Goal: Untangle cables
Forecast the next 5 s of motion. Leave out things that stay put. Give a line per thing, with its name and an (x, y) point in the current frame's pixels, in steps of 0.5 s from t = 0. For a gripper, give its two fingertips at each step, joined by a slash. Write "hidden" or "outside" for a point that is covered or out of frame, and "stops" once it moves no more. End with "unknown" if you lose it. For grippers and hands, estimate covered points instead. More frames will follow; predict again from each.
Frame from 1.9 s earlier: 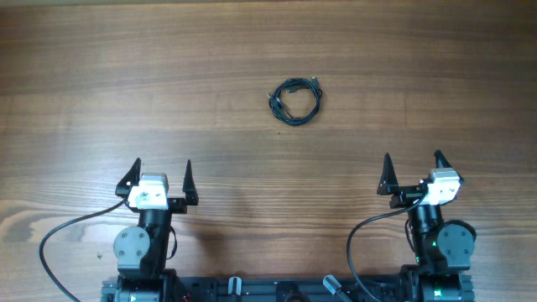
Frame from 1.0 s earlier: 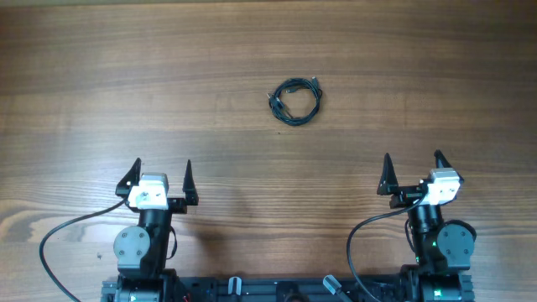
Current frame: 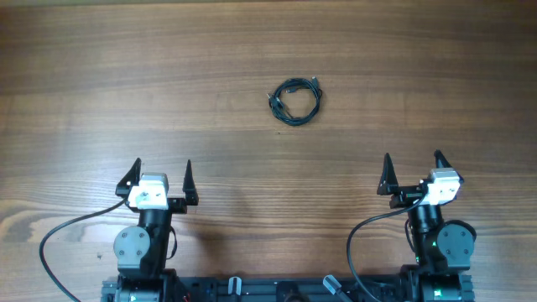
robot's left gripper: (141, 159)/(188, 161) (147, 158)/(193, 163) (107, 159)/(165, 163) (102, 121)/(161, 119) (105, 120)/(163, 119) (105, 112)/(164, 112) (106, 117)/(165, 117) (131, 115)/(184, 120) (199, 82)/(243, 96) (177, 80)/(207, 79) (231, 64)/(268, 71)
robot's right gripper: (388, 156)/(434, 152) (388, 156)/(434, 152) (388, 156)/(434, 152) (388, 156)/(435, 152) (388, 156)/(434, 152) (391, 163)/(435, 162) (447, 205)/(510, 202) (422, 133)/(479, 136) (401, 122)/(450, 129) (369, 86)/(401, 82) (381, 86)/(426, 85)

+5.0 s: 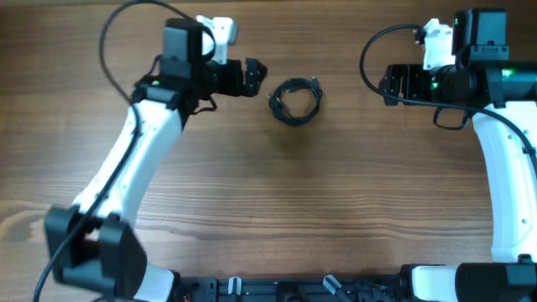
thick black cable: (295, 102) (295, 102) (295, 102) (292, 104) (284, 104) (279, 100) (276, 98) (275, 87) (283, 70) (300, 75) (309, 78)
thin black cable: (295, 102) (295, 102) (295, 102) (292, 104) (284, 104) (279, 100) (276, 98) (275, 89) (283, 76) (299, 83) (309, 86)
thin black coiled cable: (296, 101) (296, 101) (296, 101) (292, 103) (285, 103) (280, 99) (277, 97) (276, 87) (285, 71) (303, 76) (313, 78)
robot's left gripper: (231, 64)/(268, 71) (266, 78)/(289, 89) (270, 85)/(289, 95) (284, 93)/(294, 99) (277, 94)/(278, 94) (261, 82)/(278, 88) (249, 85)/(258, 88) (257, 91)/(257, 91) (270, 60)/(270, 60) (286, 57)/(286, 57) (294, 62)/(294, 62)
robot's right gripper: (381, 86)/(426, 85) (389, 103)/(436, 106) (396, 122)/(446, 123) (396, 133)/(446, 133) (396, 137)/(446, 136) (396, 138)/(446, 136) (396, 138)/(446, 136) (396, 137)/(446, 136) (378, 101)/(423, 90) (359, 83)/(377, 79) (350, 58)/(365, 60)

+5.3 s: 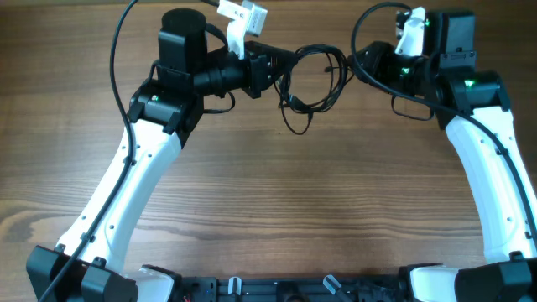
thick black cable: (312, 79) (303, 76) (311, 74) (326, 72) (339, 76) (344, 85) (341, 92) (337, 99) (336, 100) (336, 98) (365, 92)
thin black cable: (312, 87) (302, 85) (309, 82) (324, 79) (338, 84) (346, 93) (343, 98) (339, 103) (337, 103) (337, 101) (373, 98)
thin black coiled cable: (315, 79) (305, 76) (312, 75) (328, 73) (340, 78) (345, 87) (341, 93) (338, 99) (337, 101) (339, 99) (379, 93)
robot's left gripper: (297, 59)/(297, 59) (298, 53)/(298, 53) (298, 51)/(298, 51) (300, 50)/(300, 51) (239, 50)/(239, 50) (234, 56)/(253, 59) (258, 64)/(273, 76) (322, 98)/(328, 111) (314, 86)/(324, 98) (319, 93)/(319, 93) (266, 77)/(266, 77)
robot's right gripper: (349, 60)/(363, 68) (337, 70)/(354, 82) (320, 72)/(333, 73) (328, 73)/(329, 73) (397, 71)/(397, 71) (367, 93)/(367, 93) (354, 100)/(354, 100) (348, 91)/(349, 91) (349, 91)/(349, 91) (363, 88)/(363, 88) (407, 83)/(408, 83)

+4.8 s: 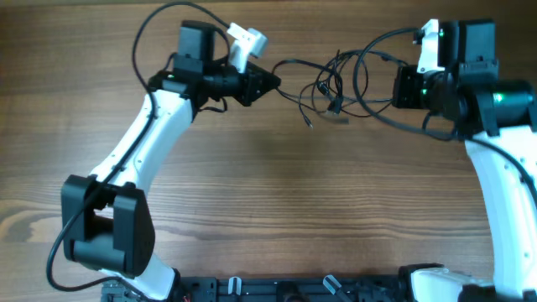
thick black cable: (337, 83) (420, 109) (305, 117) (295, 114) (295, 114) (295, 114) (295, 114) (297, 114) (311, 105) (323, 98) (311, 94)
thin black cable: (344, 90) (431, 116) (305, 122) (299, 112) (299, 112) (299, 112) (298, 113) (299, 115) (309, 115) (317, 116) (313, 109)
thin black coiled cable: (352, 85) (433, 111) (307, 120) (300, 113) (300, 113) (300, 113) (300, 114) (301, 114) (315, 103) (326, 94) (338, 88)
robot's left gripper: (280, 81)/(280, 82) (208, 63)/(208, 63) (215, 65)/(217, 66) (210, 69)/(213, 69) (204, 69)/(207, 69) (206, 71)/(209, 71) (206, 73)/(210, 73) (200, 78)/(225, 77) (272, 86)/(291, 96) (284, 78)/(300, 89) (243, 79)/(243, 79)
robot's right gripper: (404, 82)/(404, 82) (448, 88)/(448, 88) (332, 81)/(345, 77) (327, 101)/(365, 95) (302, 108)/(329, 103) (296, 105)/(318, 98) (293, 110)/(310, 105) (297, 91)/(297, 91) (323, 65)/(323, 65) (327, 69)/(327, 68) (373, 68)/(374, 68)

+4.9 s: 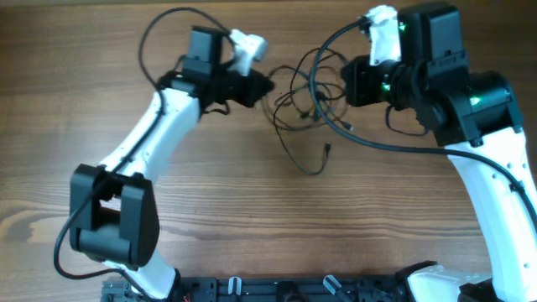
thick black cable: (308, 95) (323, 92) (270, 101) (270, 87) (267, 86) stops
thin black cable: (308, 113) (336, 91) (285, 107) (300, 113) (298, 113) (295, 112) (295, 112) (301, 110) (329, 97) (357, 89) (438, 112)
thin black coiled cable: (321, 89) (409, 86) (334, 95) (324, 92) (326, 92) (327, 91) (327, 91) (327, 91) (327, 91) (328, 93) (330, 95)
robot's left gripper: (273, 85)/(273, 85) (159, 75)/(159, 75) (174, 73)/(175, 73) (203, 57)/(206, 57) (172, 58)/(198, 63) (150, 74)/(181, 75) (160, 79)/(194, 86) (162, 82)/(196, 88) (227, 95)/(252, 102) (293, 73)/(314, 95) (289, 92)/(313, 115)
robot's right gripper: (346, 71)/(346, 71) (485, 68)/(485, 68) (366, 51)/(397, 53) (339, 91)/(378, 94) (272, 119)/(301, 104) (248, 109)/(280, 96) (231, 113)/(260, 100) (263, 103)/(263, 103) (338, 57)/(339, 57) (352, 71)/(352, 71) (508, 52)/(509, 52)

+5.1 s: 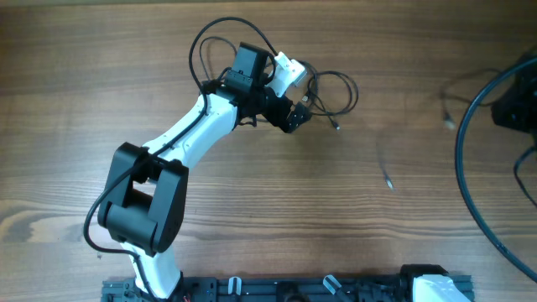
thin black cable: (457, 117) (503, 144) (524, 172) (528, 178) (520, 172) (518, 171) (518, 171) (518, 171) (518, 171) (518, 171) hidden
thin black coiled cable: (331, 96) (331, 96) (331, 96) (331, 96) (331, 96) (331, 96) (331, 96) (331, 96) (331, 96) (329, 94) (327, 85)
robot's left gripper: (288, 95)/(312, 117) (285, 103)/(309, 125) (284, 98)/(312, 118) (283, 102)/(311, 120) (284, 100)/(311, 119) (276, 80)/(307, 102) (170, 67)/(216, 62) (167, 62)/(214, 56) (149, 66)/(197, 59) (153, 75)/(199, 67) (235, 85)/(265, 85)
robot's right gripper: (522, 54)/(522, 54) outside outside outside outside outside (390, 43)/(443, 35) (313, 60)/(350, 51) (306, 100)/(325, 96) (320, 104)/(320, 104) (342, 49)/(342, 49)

